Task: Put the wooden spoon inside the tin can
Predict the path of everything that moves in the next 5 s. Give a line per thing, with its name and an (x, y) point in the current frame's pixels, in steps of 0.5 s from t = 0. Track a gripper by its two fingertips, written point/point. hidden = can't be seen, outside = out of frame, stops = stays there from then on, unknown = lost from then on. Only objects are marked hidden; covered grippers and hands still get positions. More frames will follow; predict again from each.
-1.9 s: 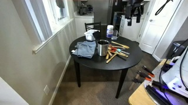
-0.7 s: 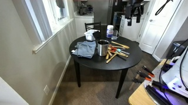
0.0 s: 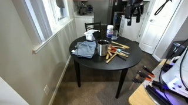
gripper: (138, 23)/(129, 26) (128, 22)/(119, 23) (125, 28)/(117, 29) (129, 30)/(121, 32) (129, 31)/(121, 33) (131, 31)/(122, 33) stops

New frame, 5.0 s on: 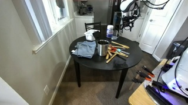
gripper: (130, 31)/(123, 33) (125, 37)/(118, 38) (121, 41)/(115, 41) (117, 42)/(111, 43) (114, 45)/(108, 45) (114, 45)/(108, 45) stops

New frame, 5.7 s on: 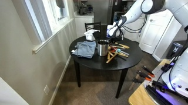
dark wooden spoon: (114, 48) (114, 48) (113, 44) (113, 39) (110, 36) (109, 35) (108, 34) (107, 34) (103, 32) (101, 32) (102, 38)
gripper: (111, 46)/(109, 46) (110, 45)/(110, 45) (110, 41)/(110, 41) (111, 36)/(110, 36) (108, 33)/(107, 33) (106, 30)/(105, 30) (105, 28)/(104, 28) (104, 28)/(103, 28) (100, 24)/(99, 24) (97, 22)/(96, 22) (97, 28)/(96, 28)

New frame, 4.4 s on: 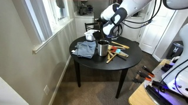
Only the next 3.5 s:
dark wooden spoon: (101, 31) (101, 37) (103, 42) (104, 46) (105, 46) stops
gripper: (98, 22)/(97, 22) (97, 27)/(96, 28) (96, 30)/(96, 30) (99, 32)/(95, 34) (103, 35)/(96, 37) (106, 34)/(100, 36) (107, 33)/(101, 34) (107, 33)/(101, 34)

